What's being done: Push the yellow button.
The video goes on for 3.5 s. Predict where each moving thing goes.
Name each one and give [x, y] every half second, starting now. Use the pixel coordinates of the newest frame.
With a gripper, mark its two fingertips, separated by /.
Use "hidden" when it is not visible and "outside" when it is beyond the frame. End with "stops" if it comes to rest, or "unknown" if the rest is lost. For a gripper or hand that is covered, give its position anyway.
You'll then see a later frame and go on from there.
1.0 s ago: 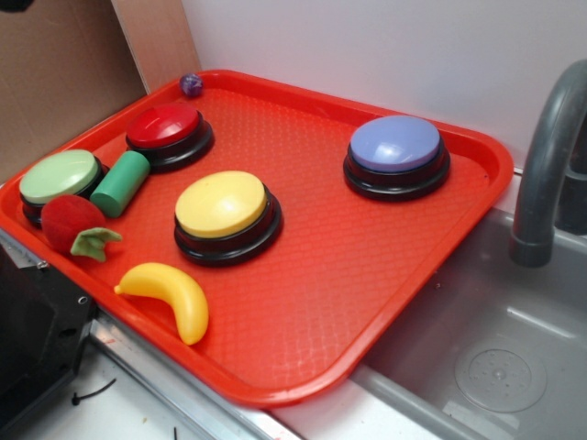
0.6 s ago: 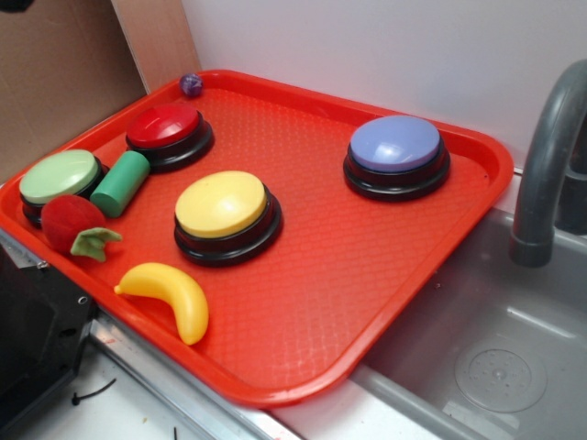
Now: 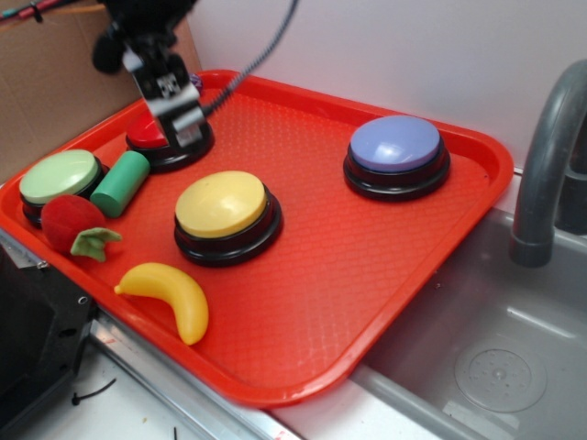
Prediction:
robot's right gripper: [174, 103]/[201, 135] [227, 185]/[247, 229] [225, 173]/[245, 216] [189, 118]/[218, 154] [177, 106]/[207, 139] [172, 98]/[203, 130] [170, 85]/[202, 116] [162, 66]/[196, 97]

